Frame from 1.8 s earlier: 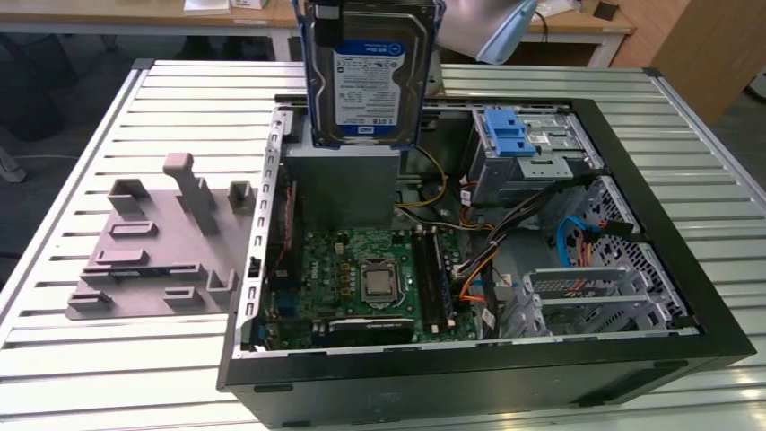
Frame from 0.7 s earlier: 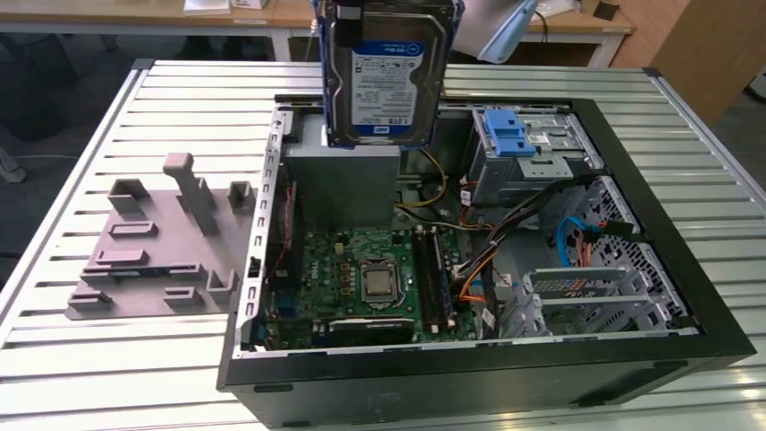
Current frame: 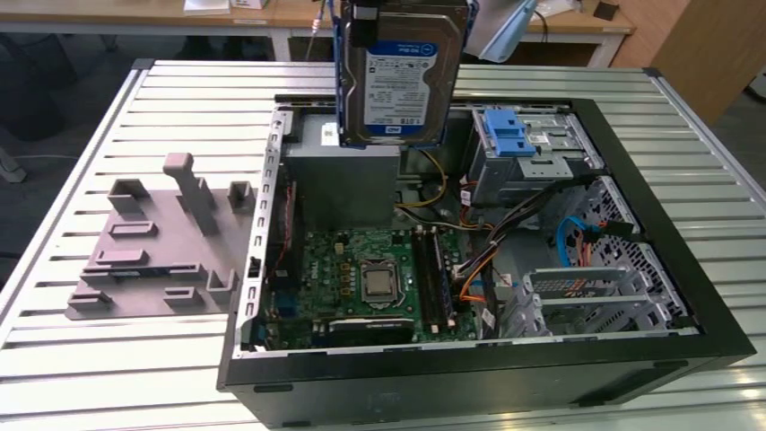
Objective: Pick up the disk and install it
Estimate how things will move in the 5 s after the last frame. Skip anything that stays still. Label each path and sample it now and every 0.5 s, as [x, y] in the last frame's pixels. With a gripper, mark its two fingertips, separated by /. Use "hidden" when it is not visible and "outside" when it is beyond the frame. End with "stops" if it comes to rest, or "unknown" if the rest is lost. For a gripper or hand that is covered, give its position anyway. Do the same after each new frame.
hard disk in blue caddy: [400, 75] [401, 78] [402, 80] [403, 81] [403, 83] [404, 86] [405, 88] [405, 91] [406, 93] [414, 97] [420, 103]
gripper: [365, 33]/[366, 49] [367, 36]/[368, 52] [367, 39]/[368, 56] [367, 42]/[368, 58] [367, 43]/[368, 60] [367, 45]/[368, 62] [367, 46]/[369, 63] [368, 48]/[369, 65] [369, 53]/[370, 71] [376, 56]/[378, 75] [384, 60]/[386, 79]

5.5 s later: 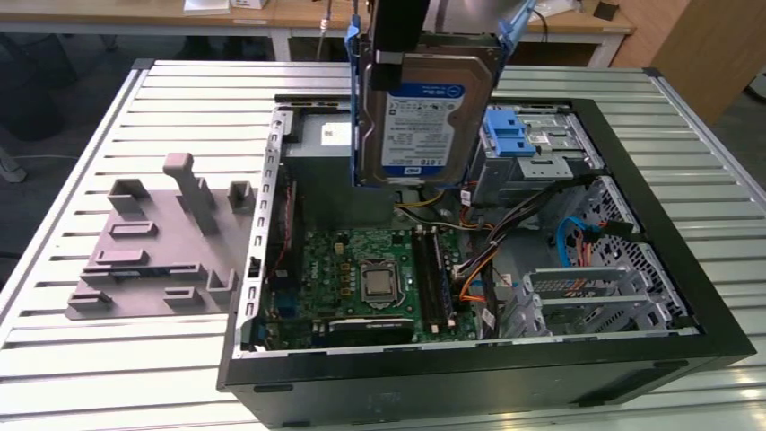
hard disk in blue caddy: [423, 111] [428, 117] [433, 122] [438, 127] [443, 130] [448, 132] [453, 136] [458, 144] [462, 152] [465, 161] [469, 165]
gripper: [385, 71]/[388, 91] [387, 77]/[389, 98] [389, 81]/[392, 102] [397, 87]/[400, 109] [406, 89]/[410, 110] [409, 90]/[412, 111] [415, 93]/[419, 115] [419, 102]/[423, 124] [422, 113]/[427, 137] [425, 121]/[430, 146] [430, 124]/[435, 150]

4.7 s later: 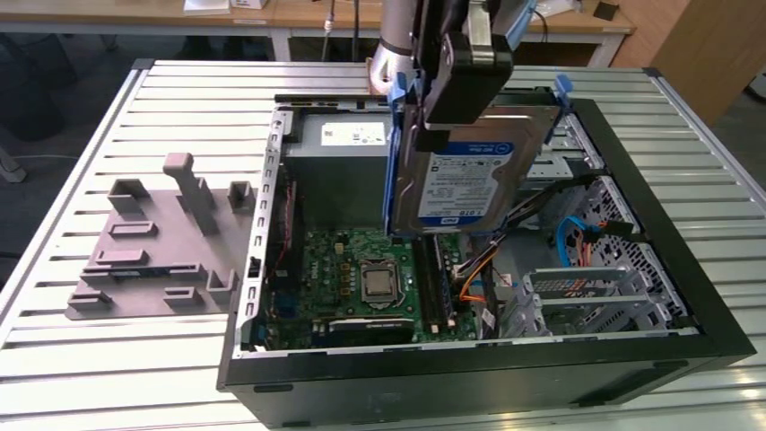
hard disk in blue caddy: [467, 164] [471, 165] [475, 167] [479, 168] [483, 169] [492, 171] [497, 175] [500, 181] [511, 188] [522, 195] [532, 202]
gripper: [427, 123]/[432, 148] [432, 124]/[438, 150] [435, 126]/[441, 151] [437, 126]/[443, 152] [445, 127]/[451, 153] [454, 128]/[461, 153] [456, 132]/[463, 158] [459, 140]/[466, 167] [475, 142]/[483, 169] [488, 147]/[497, 175] [495, 161]/[504, 190]

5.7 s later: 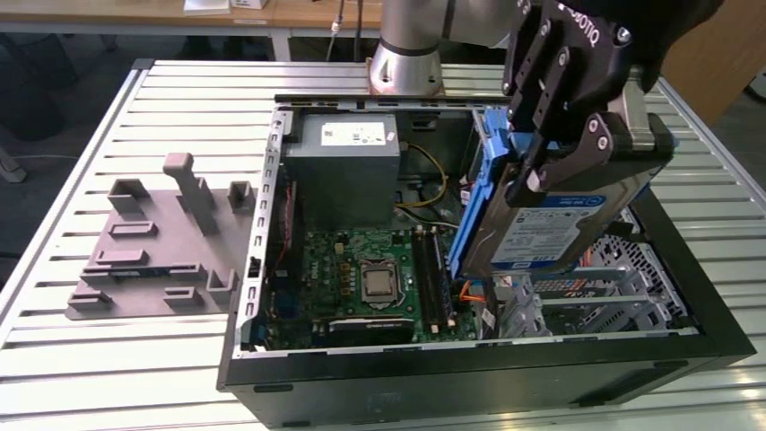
hard disk in blue caddy: [547, 212] [549, 213] [549, 213] [555, 214] [563, 215] [575, 216] [584, 218] [596, 219] [607, 221] [618, 224] [623, 225]
gripper: [513, 170]/[524, 199] [515, 171]/[525, 200] [515, 171]/[525, 200] [516, 171]/[527, 201] [529, 172]/[541, 202] [540, 174]/[553, 203] [551, 176]/[564, 205] [565, 177]/[579, 206] [577, 179]/[591, 208] [587, 182]/[602, 210] [596, 183]/[611, 212]

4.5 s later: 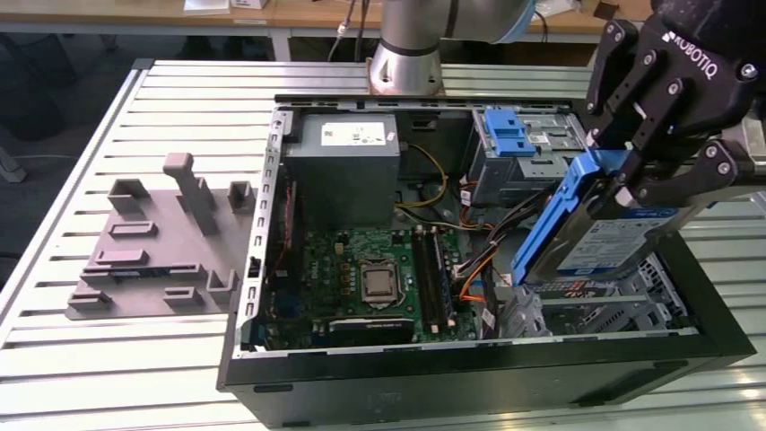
hard disk in blue caddy: [618, 224] [623, 225] [628, 227] [631, 228] [634, 230] [634, 233] [634, 235] [633, 237] stops
gripper: [587, 182]/[602, 210] [596, 183]/[611, 212] [601, 185]/[616, 214] [607, 187]/[622, 215] [610, 189]/[625, 217] [612, 191]/[628, 219] [611, 195]/[627, 224] stops

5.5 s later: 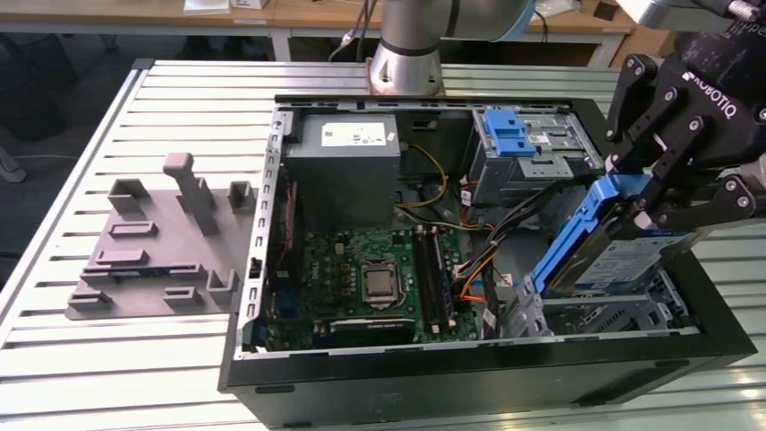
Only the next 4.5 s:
hard disk in blue caddy: [630, 242] [593, 283] [576, 302] stops
gripper: [604, 201]/[619, 230] [601, 207]/[615, 236] [594, 210]/[612, 245] [594, 224]/[603, 242] [596, 237]/[597, 238] [594, 242]/[594, 243] [589, 248]/[589, 249] stops

